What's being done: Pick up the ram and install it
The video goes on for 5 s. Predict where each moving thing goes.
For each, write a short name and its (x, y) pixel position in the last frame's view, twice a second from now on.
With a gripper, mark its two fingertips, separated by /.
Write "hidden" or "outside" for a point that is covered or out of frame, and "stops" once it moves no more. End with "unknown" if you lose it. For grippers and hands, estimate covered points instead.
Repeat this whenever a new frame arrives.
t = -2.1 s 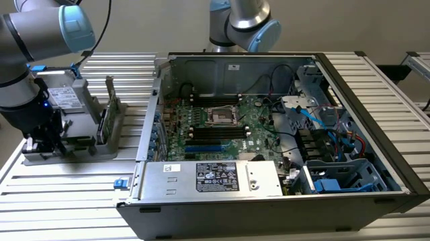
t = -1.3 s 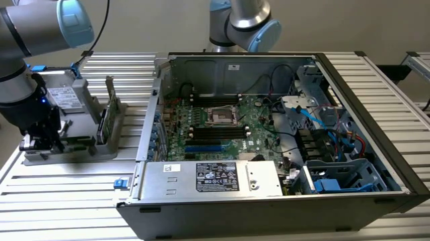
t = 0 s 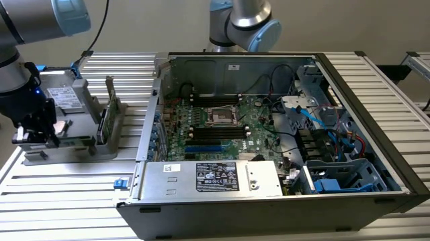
green RAM stick: (52, 143) (49, 141) (46, 138) (44, 135) (43, 131) (43, 127) (45, 122) (47, 117) (49, 113) (54, 109) (61, 106)
gripper: (51, 149)/(51, 150) (48, 145)/(48, 147) (46, 142)/(46, 144) (44, 139)/(44, 141) (44, 136)/(43, 137) (45, 131)/(44, 132) (47, 126)/(46, 127) (49, 121)/(49, 123) (52, 116)/(51, 118) (56, 111)/(56, 113) (65, 108)/(64, 110)

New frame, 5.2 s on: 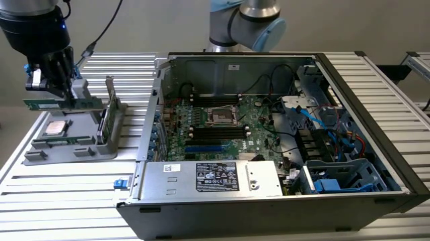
green RAM stick: (64, 104) (73, 102) (82, 99) (91, 97) (100, 95) (110, 93) (120, 91) (133, 90) (146, 90) (159, 89) (169, 89)
gripper: (68, 107)/(68, 109) (78, 105)/(77, 106) (87, 102)/(87, 103) (96, 99)/(96, 101) (105, 96)/(104, 97) (114, 94)/(114, 95) (126, 93)/(126, 94) (138, 92)/(138, 93) (151, 92)/(151, 93) (163, 91)/(163, 92) (175, 90)/(175, 92)

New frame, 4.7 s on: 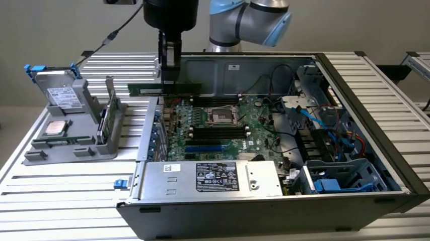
green RAM stick: (165, 89) (173, 89) (184, 88) (195, 87) (200, 86) (203, 86) (205, 86) (207, 86) (209, 86) (211, 86) (213, 85)
gripper: (168, 91)/(168, 92) (180, 90)/(180, 91) (191, 88)/(191, 89) (200, 87)/(200, 88) (205, 87)/(205, 88) (207, 87)/(208, 88) (209, 87)/(209, 88) (210, 86)/(210, 88) (211, 86)/(211, 87) stops

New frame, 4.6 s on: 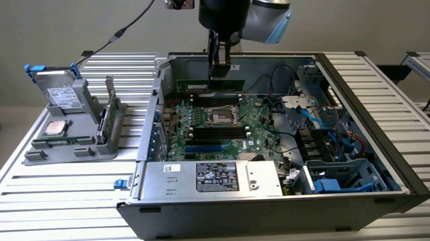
green RAM stick: (211, 86) (213, 85) (215, 84) (217, 84) (219, 84) (222, 84) (224, 84) (223, 85) (223, 86) stops
gripper: (213, 86)/(213, 87) (215, 86)/(215, 87) (218, 84)/(218, 86) (221, 84)/(221, 85) (224, 83)/(224, 84) (226, 83)/(226, 84) (225, 84)/(225, 85) (225, 85)/(225, 86) (225, 86)/(225, 87) stops

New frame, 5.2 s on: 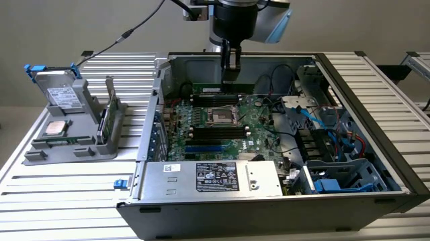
green RAM stick: (223, 89) (223, 89) (223, 90) (222, 90) (222, 93) (220, 96) (221, 99) (221, 103) (221, 106) (221, 110) (220, 113)
gripper: (225, 89)/(225, 90) (225, 89)/(225, 90) (225, 89)/(225, 90) (225, 90)/(225, 91) (223, 93)/(223, 95) (222, 97)/(223, 98) (222, 100)/(222, 101) (222, 103)/(222, 105) (222, 108)/(222, 109) (222, 111)/(222, 112) (222, 114)/(222, 115)

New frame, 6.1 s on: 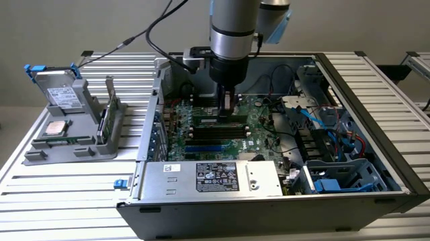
green RAM stick: (220, 120) (219, 122) (219, 124) (219, 126) (218, 128) stops
gripper: (221, 120)/(222, 121) (221, 123)/(221, 124) (221, 125)/(221, 126) (221, 128)/(221, 129) stops

